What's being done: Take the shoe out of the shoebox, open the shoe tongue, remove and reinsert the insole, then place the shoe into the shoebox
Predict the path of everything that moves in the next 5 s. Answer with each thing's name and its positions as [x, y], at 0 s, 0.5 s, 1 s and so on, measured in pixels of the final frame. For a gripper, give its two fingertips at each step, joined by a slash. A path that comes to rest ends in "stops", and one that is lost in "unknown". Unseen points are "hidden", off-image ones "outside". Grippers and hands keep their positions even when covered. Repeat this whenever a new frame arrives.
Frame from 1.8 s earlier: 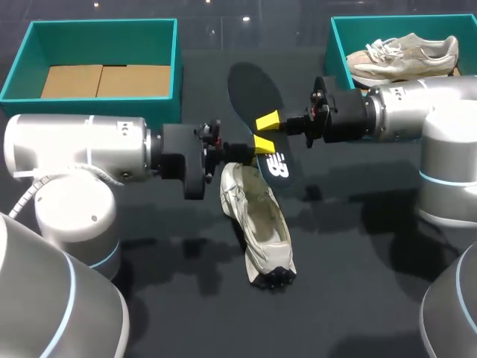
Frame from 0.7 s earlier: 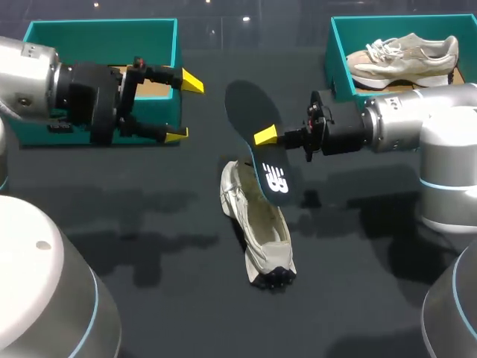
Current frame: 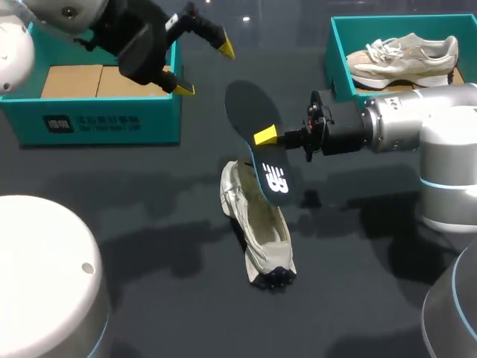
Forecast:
robot's left gripper: [231, 54]/[195, 87] [252, 20]/[209, 52] [273, 38]/[224, 55] [280, 52]/[230, 56] [296, 47]/[246, 47] [273, 44]/[221, 53] [244, 53]/[195, 71] [237, 57]/[193, 85] [236, 78]/[201, 106] [235, 86]/[206, 118] [239, 104]/[219, 134]
robot's right gripper: [255, 141]/[255, 143] [254, 141]/[254, 143] [254, 141]/[254, 143] [254, 141]/[254, 143] [254, 141]/[254, 143] [254, 141]/[254, 143] [254, 141]/[254, 143] [254, 141]/[254, 143] [254, 141]/[254, 143] [254, 141]/[254, 143] [243, 145]/[243, 147]

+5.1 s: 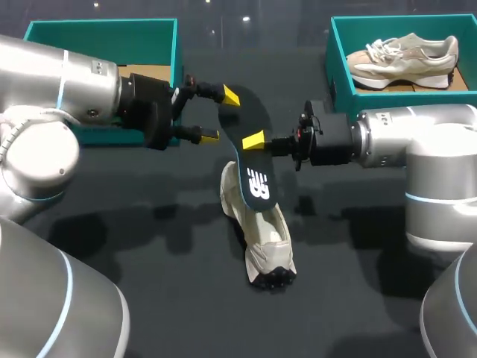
black insole with blue underside: [250, 145] [247, 146] [244, 146] [243, 147] [244, 147] [243, 149] [234, 157] [238, 170] [241, 182] [240, 186] [254, 211]
robot's left gripper: [237, 105]/[219, 135] [240, 116]/[231, 141] [241, 121]/[239, 136] [246, 125]/[245, 132] [249, 128]/[248, 133] [250, 130]/[249, 132] [237, 140]/[236, 142] [234, 146]/[233, 148] [248, 163]/[248, 165] [252, 168]/[251, 170] [265, 190]/[265, 193]
robot's right gripper: [242, 145]/[242, 147] [241, 144]/[241, 145] [235, 145]/[234, 146] [234, 145]/[233, 147] [236, 145]/[236, 147] [241, 143]/[239, 153] [265, 135]/[256, 156] [285, 150]/[272, 150] [292, 161]/[277, 141] [298, 178]/[280, 141] [323, 198]/[302, 155]

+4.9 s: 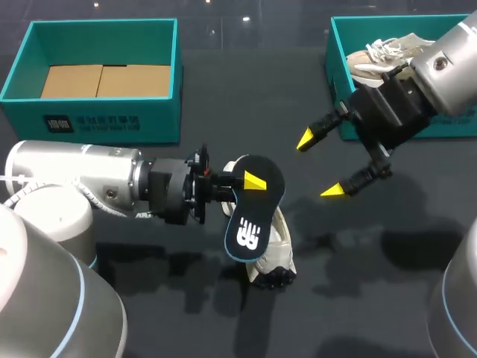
black insole with blue underside: [254, 207] [255, 224] [256, 235] [254, 227] [249, 224] [241, 229] [238, 229] [236, 227] [238, 230] [244, 217] [248, 211]
robot's left gripper: [265, 189]/[265, 192] [272, 204]/[272, 207] [270, 218]/[270, 221] [270, 215]/[271, 217] [266, 213]/[266, 216] [257, 220]/[258, 223] [257, 225]/[257, 228] [254, 221]/[255, 224] [258, 225]/[259, 228] [260, 220]/[261, 222] [260, 206]/[261, 209]
robot's right gripper: [322, 197]/[300, 155] [327, 218]/[306, 176] [326, 229]/[308, 186] [323, 243]/[307, 202] [320, 245]/[306, 206] [308, 247]/[294, 211] [304, 251]/[289, 214] [305, 252]/[291, 216] [301, 250]/[290, 215] stops

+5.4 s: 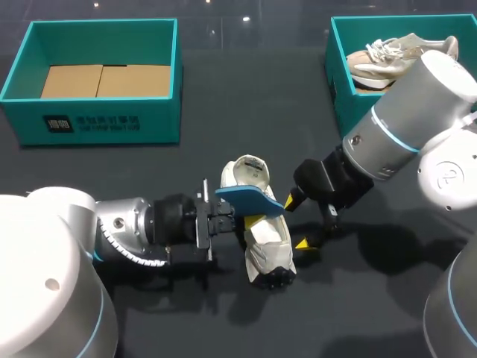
black insole with blue underside: [251, 206] [260, 209] [266, 213] [269, 211] [271, 211] [270, 215] [270, 218] [269, 221] [268, 219] stops
robot's left gripper: [265, 212]/[266, 215] [273, 217]/[274, 220] [278, 222]/[278, 224] [285, 222]/[285, 225] [283, 221]/[283, 224] [279, 224]/[279, 226] [278, 227]/[278, 229] [277, 228]/[277, 231] [272, 224]/[273, 226] stops

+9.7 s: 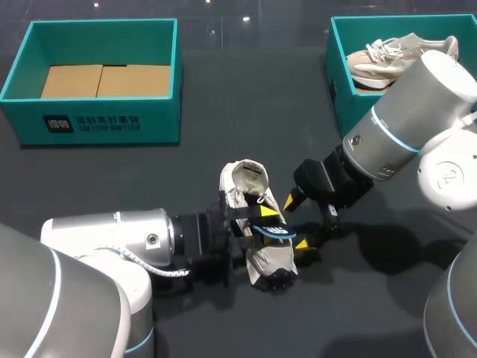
robot's left gripper: [277, 217]/[279, 232] [277, 227]/[277, 230] [269, 224]/[269, 226] [275, 217]/[276, 229] [277, 225]/[277, 231] [271, 227]/[271, 230] [279, 220]/[279, 233] [278, 231]/[278, 233] [283, 229]/[283, 234] [276, 222]/[276, 240] [266, 223]/[265, 240]
robot's right gripper: [299, 250]/[288, 215] [299, 250]/[288, 215] [299, 250]/[288, 215] [299, 250]/[288, 215] [299, 250]/[288, 215] [299, 250]/[288, 215] [299, 250]/[288, 215] [299, 250]/[288, 215] [299, 250]/[288, 215] [299, 250]/[288, 215] [323, 232]/[314, 197]

